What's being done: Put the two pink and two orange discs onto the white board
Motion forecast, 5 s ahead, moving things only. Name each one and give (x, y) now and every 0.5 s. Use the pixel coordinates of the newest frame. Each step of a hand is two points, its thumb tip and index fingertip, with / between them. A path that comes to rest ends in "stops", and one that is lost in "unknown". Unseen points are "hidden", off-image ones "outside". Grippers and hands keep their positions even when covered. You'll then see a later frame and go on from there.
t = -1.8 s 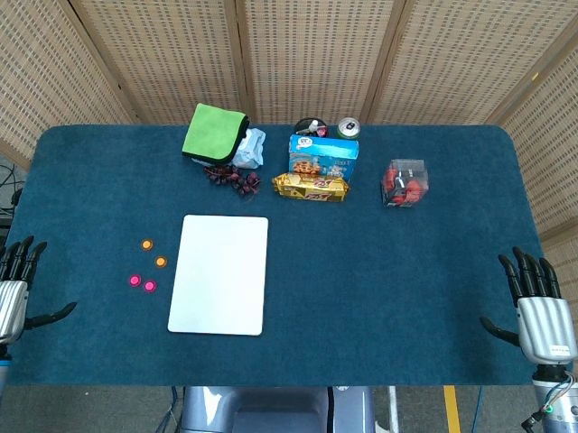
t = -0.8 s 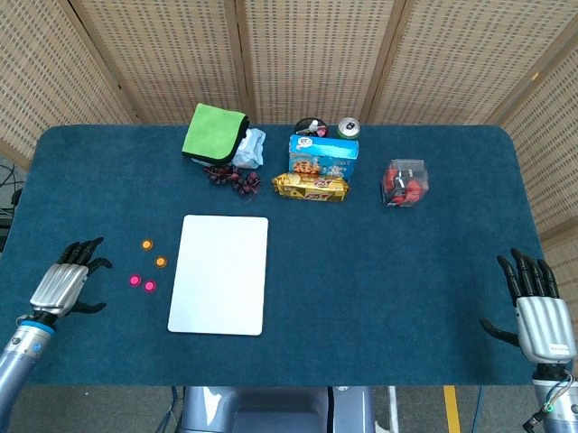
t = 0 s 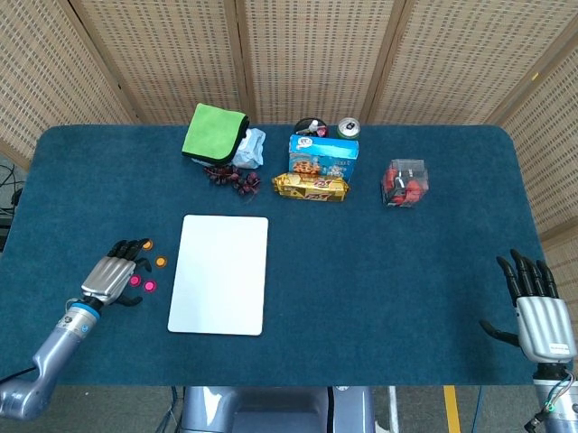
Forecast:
pink disc: (150, 286) (150, 286) (148, 288) (148, 284) (169, 287) (191, 291) stops
pink disc: (135, 281) (135, 281) (135, 281) (135, 281) hidden hidden (135, 281) (135, 281) (135, 281) (136, 279) (151, 276)
left robot hand: (141, 299)/(150, 271) (147, 297)/(155, 273) (147, 296)/(152, 280) (148, 291)/(152, 276) (165, 295)/(173, 272) (177, 299)/(189, 268) (144, 296)/(152, 272) (129, 293)/(134, 273) (132, 290)/(136, 273) (136, 288)/(139, 272) (150, 284)/(153, 268)

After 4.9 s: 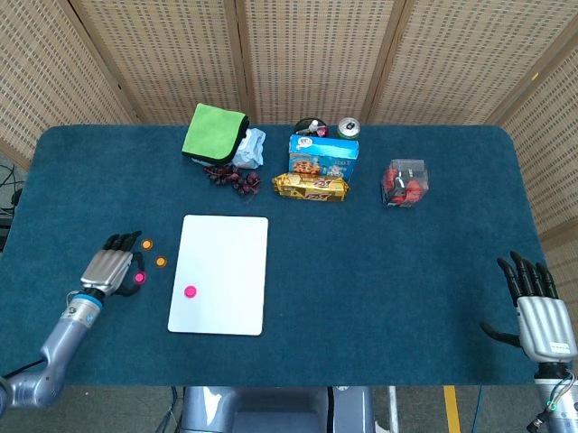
pink disc: (139, 278) (197, 267) (214, 282) (213, 289) stops
orange disc: (161, 262) hidden (161, 262) (161, 262) (161, 262) hidden (161, 262) (161, 262) (158, 264) (178, 254) (212, 260)
left robot hand: (138, 286)/(142, 270) (196, 275)/(200, 260) (212, 290)/(217, 275) (210, 297)/(218, 277) (196, 288)/(207, 260) (172, 273)/(181, 246) (161, 273)/(167, 251) (158, 272)/(163, 253) (157, 272)/(160, 256) (177, 261)/(181, 247) (210, 268)/(214, 253)

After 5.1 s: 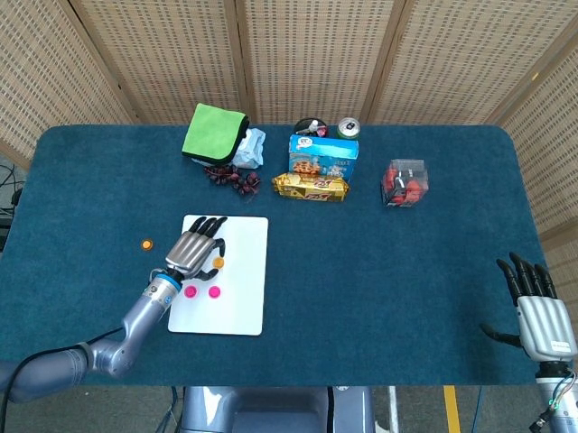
orange disc: (147, 244) (147, 244) (147, 244) (147, 244) (147, 244) (147, 245) (149, 246) (165, 238) (193, 253) (191, 258) (193, 259)
left robot hand: (217, 270)/(221, 255) (212, 272)/(221, 250) (176, 263)/(182, 239) (135, 260)/(138, 237) (140, 255)/(143, 234) (146, 255)/(149, 237) (149, 254)/(152, 239) (163, 246)/(167, 232) (192, 260)/(197, 246) (191, 265)/(195, 251) (191, 266)/(196, 250)

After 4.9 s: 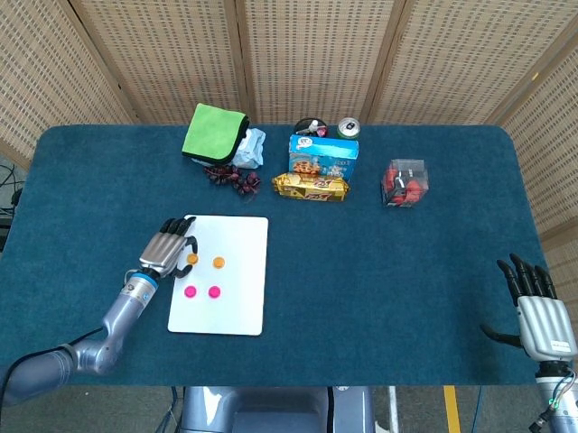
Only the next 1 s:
left robot hand: (191, 266)/(195, 253) (191, 267)/(201, 240) (171, 262)/(179, 205)

